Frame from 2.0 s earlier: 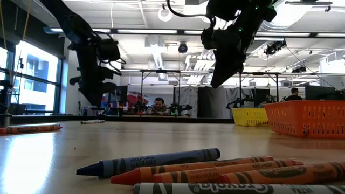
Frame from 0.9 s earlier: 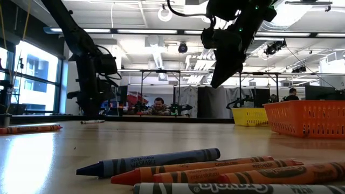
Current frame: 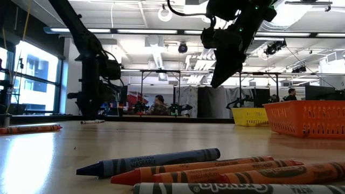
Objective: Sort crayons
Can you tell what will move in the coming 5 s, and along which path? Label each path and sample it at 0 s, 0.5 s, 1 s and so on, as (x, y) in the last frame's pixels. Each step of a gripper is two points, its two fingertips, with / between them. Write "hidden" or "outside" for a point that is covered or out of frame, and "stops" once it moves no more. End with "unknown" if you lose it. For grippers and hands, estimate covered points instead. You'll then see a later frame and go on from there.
dark purple crayon: hidden hidden (97, 106) (118, 76) (137, 39) (137, 18) (148, 13) (159, 9) (164, 44) (160, 129) (160, 130)
robot's left gripper: (88, 122)/(92, 122) (89, 124)/(89, 124) (93, 117)/(93, 117) (124, 80)/(124, 80) (137, 38)/(137, 38) (139, 21)/(139, 21) (158, 16)/(158, 16) (160, 11)/(160, 11) (174, 10)/(174, 10) (174, 6)/(174, 6) (175, 5)/(175, 5)
robot's right gripper: (213, 86)/(214, 88) (213, 86)/(214, 88) (213, 86)/(214, 88) (208, 84)/(209, 85) (168, 41)/(170, 44) (172, 12)/(174, 17) outside/(159, 2) outside/(158, 1) outside/(158, 1) outside/(157, 0) (157, 0)/(157, 0)

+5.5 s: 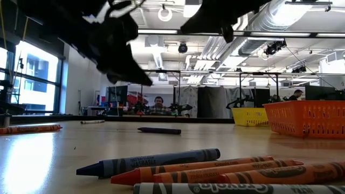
dark purple crayon: (160, 130) (160, 130) (160, 130) (157, 130) (153, 129) (153, 116) (169, 50) (174, 8) (168, 5) (170, 6) (173, 7)
robot's left gripper: (151, 86)/(151, 86) (143, 103)/(142, 100) (150, 123)/(147, 123) (150, 136)/(146, 138) (142, 141)/(142, 141) (149, 118)/(149, 118) (178, 49)/(178, 49) (173, 6)/(173, 6) (168, 9)/(168, 8) (173, 11)/(173, 11) (173, 5)/(173, 5)
robot's right gripper: (181, 30)/(181, 30) (196, 44)/(196, 44) (219, 66)/(220, 69) (225, 69)/(226, 75) (226, 69)/(228, 76) (237, 66)/(238, 73) (226, 36)/(229, 39) outside/(213, 1) outside/(185, 3) outside outside/(175, 3)

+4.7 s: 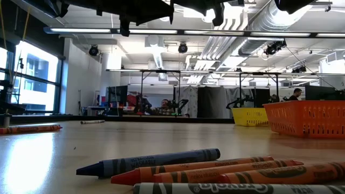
dark purple crayon: (172, 8) (174, 6) (176, 4) (178, 3) hidden hidden hidden hidden hidden hidden hidden
robot's left gripper: (173, 11)/(173, 11) outside outside (177, 3)/(178, 1) (173, 22)/(176, 17) (170, 26)/(174, 21) (170, 26)/(174, 22) (170, 26)/(174, 22) (170, 26)/(174, 22) (162, 41)/(166, 39) (100, 102)/(102, 104)
robot's right gripper: outside outside/(172, 0) outside outside (223, 22)/(223, 23) (272, 57)/(272, 57) (308, 86)/(308, 86) (317, 104)/(317, 104) (319, 108)/(322, 107) (313, 92)/(316, 91) (244, 13)/(247, 15)

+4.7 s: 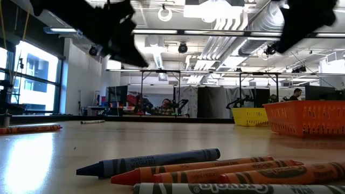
white crayon: (91, 122) (91, 122) (91, 122) (91, 122) (91, 122) (92, 122) (93, 122) (106, 110) (136, 80) (165, 50) (181, 26)
robot's left gripper: (144, 68)/(147, 68) (81, 104)/(83, 107) (91, 107)/(95, 109) (88, 115)/(92, 117) (85, 122)/(89, 123) (82, 126)/(86, 127) (82, 127)/(82, 127) (81, 128)/(81, 128) (122, 115)/(122, 115) (166, 76)/(166, 76) (185, 20)/(185, 19)
robot's right gripper: (280, 56)/(283, 57) (237, 11)/(240, 13) (233, 21)/(236, 21) (233, 21)/(236, 21) (233, 21)/(236, 21) (233, 21)/(236, 21) (233, 21)/(236, 21) (233, 21)/(236, 21) (234, 21)/(236, 21) (245, 49)/(248, 48) (234, 50)/(238, 51)

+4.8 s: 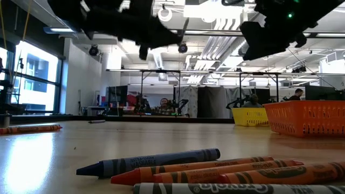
white crayon: (183, 32) (178, 18) (173, 5) (171, 2) (171, 2) hidden hidden hidden hidden (280, 38) hidden
robot's left gripper: (182, 40)/(182, 40) (180, 5)/(180, 5) (174, 4)/(174, 4) (173, 7)/(173, 7) outside outside outside outside outside (173, 10)/(176, 5) (172, 13)/(175, 6)
robot's right gripper: (245, 59)/(249, 59) (219, 38)/(223, 39) (189, 11)/(191, 14) outside outside outside outside outside outside (240, 33)/(240, 34) (323, 21)/(323, 21)

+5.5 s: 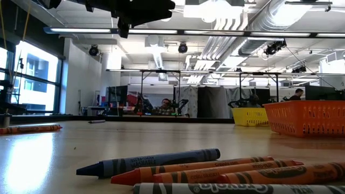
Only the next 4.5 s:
robot's left gripper: (172, 13)/(175, 7) (173, 14)/(175, 8) (173, 15)/(175, 9) (173, 15)/(175, 9) (159, 57)/(162, 54) (106, 108)/(109, 109) (98, 112)/(100, 113) (103, 112)/(106, 113) (98, 117)/(101, 117) (96, 122)/(99, 123)
robot's right gripper: outside outside outside outside outside (252, 43)/(253, 50) (232, 55)/(234, 59) stops

